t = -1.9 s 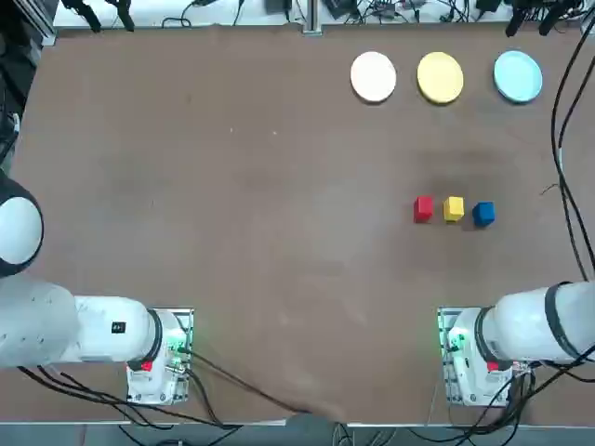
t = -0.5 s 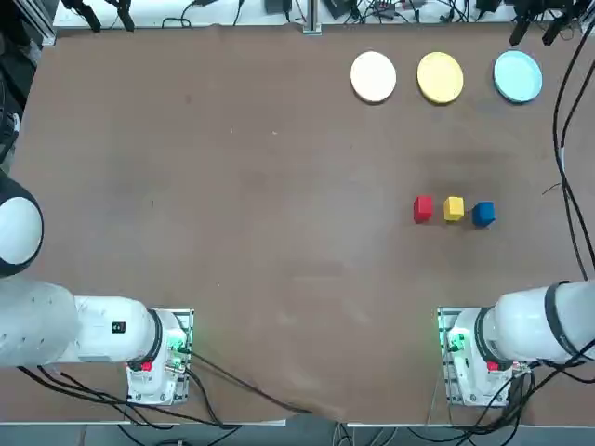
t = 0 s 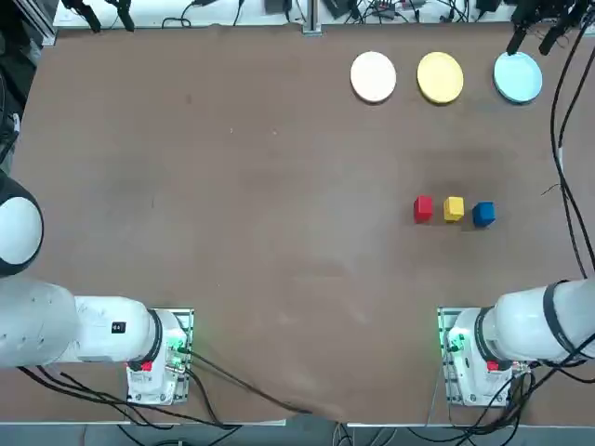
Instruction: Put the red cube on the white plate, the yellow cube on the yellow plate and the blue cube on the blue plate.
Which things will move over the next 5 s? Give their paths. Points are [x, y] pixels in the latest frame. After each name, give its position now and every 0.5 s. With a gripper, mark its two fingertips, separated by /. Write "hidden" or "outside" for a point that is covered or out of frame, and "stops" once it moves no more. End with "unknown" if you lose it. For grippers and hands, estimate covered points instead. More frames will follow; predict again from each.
red cube: [423, 209] [423, 209] [423, 209] [423, 209] [423, 209] [423, 209] [423, 209] [424, 209] [426, 206] [424, 180] [422, 120]
right gripper: [510, 53]/[543, 53] [508, 74]/[540, 75] [495, 115]/[525, 118] [467, 160]/[496, 161] [443, 190]/[468, 189] [423, 199]/[447, 197] [416, 203]/[440, 203] [415, 208]/[438, 208] [416, 208]/[437, 207] [414, 183]/[435, 182] [413, 123]/[433, 123]

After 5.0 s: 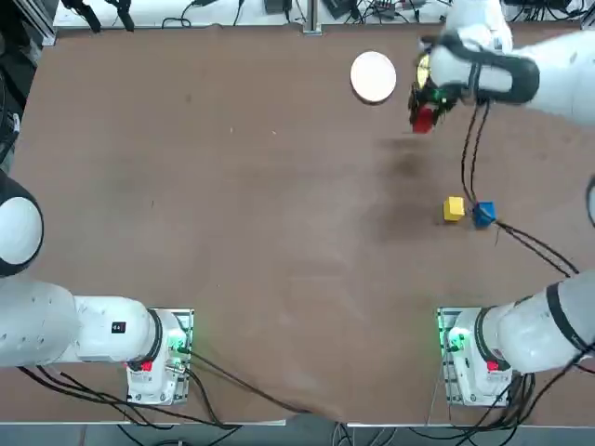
red cube: [422, 120] [405, 94] [392, 80] [382, 76] [376, 76] stops
right gripper: [413, 123]/[433, 123] [396, 97]/[416, 97] [383, 82]/[402, 83] [374, 77]/[392, 79] [367, 77]/[386, 79] [365, 73]/[387, 76] [384, 60]/[407, 61] [413, 53]/[439, 54] [448, 72]/[475, 74] [464, 108]/[493, 111] [460, 148]/[486, 151]

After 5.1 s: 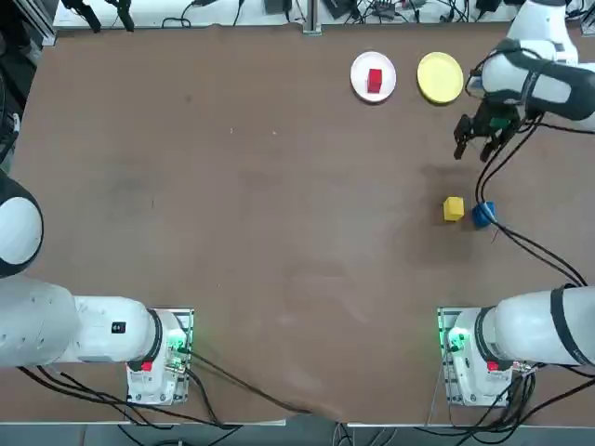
yellow cube: [454, 208] [454, 208] [454, 208] [454, 208] [454, 208] [455, 208] [456, 167] [467, 106] [460, 87] [455, 72] [449, 68]
right gripper: [457, 158]/[483, 161] [452, 182]/[477, 185] [447, 196]/[471, 199] [444, 201]/[467, 204] [443, 207]/[467, 211] [444, 207]/[466, 210] [447, 166]/[468, 169] [456, 105]/[478, 108] [450, 87]/[471, 88] [446, 72]/[466, 73] [439, 68]/[459, 70]

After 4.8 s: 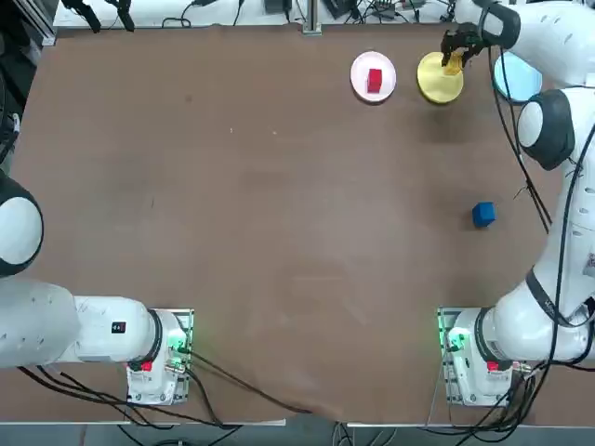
yellow cube: [453, 64] [445, 72] [440, 77] stops
right gripper: [443, 64]/[463, 66] [435, 73]/[454, 74] [431, 75]/[451, 77] [435, 68]/[457, 69] [451, 66]/[475, 67] [471, 83]/[498, 84] [475, 131]/[502, 133] [480, 168]/[506, 171] [479, 186]/[504, 188] [475, 197]/[499, 200] [475, 205]/[498, 208]

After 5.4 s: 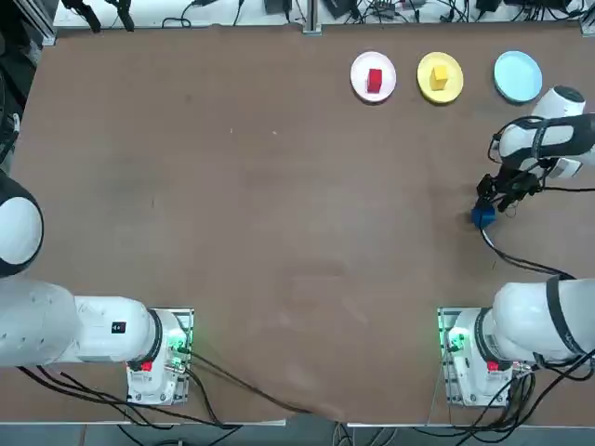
blue cube: [483, 215] [484, 215] [485, 214] [488, 204] [497, 166] [510, 132] [525, 99] [539, 66] [532, 70] [526, 74] [523, 78]
right gripper: [478, 207]/[501, 211] [476, 210]/[499, 213] [475, 213]/[498, 213] [477, 206]/[499, 205] [487, 169]/[508, 168] [500, 135]/[521, 134] [514, 102]/[535, 102] [529, 70]/[549, 69] [522, 73]/[543, 73] [516, 74]/[537, 76] [517, 67]/[541, 72]

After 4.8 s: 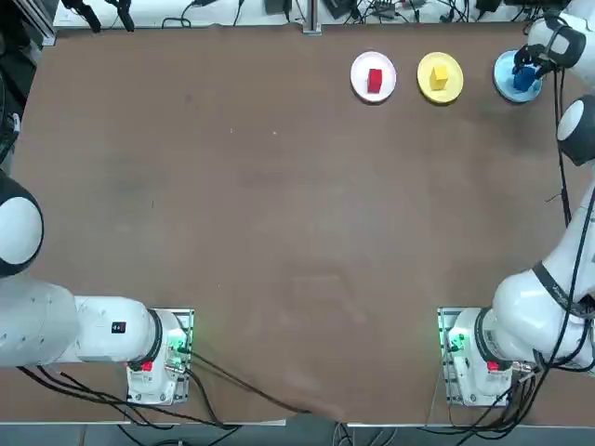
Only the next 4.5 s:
right gripper: [514, 72]/[537, 77] [521, 62]/[544, 67] [523, 46]/[549, 49] [520, 29]/[547, 34] [516, 21]/[545, 25] [510, 21]/[545, 23] [494, 41]/[526, 40] [498, 46]/[532, 47] [499, 43]/[532, 43] [499, 41]/[533, 41]

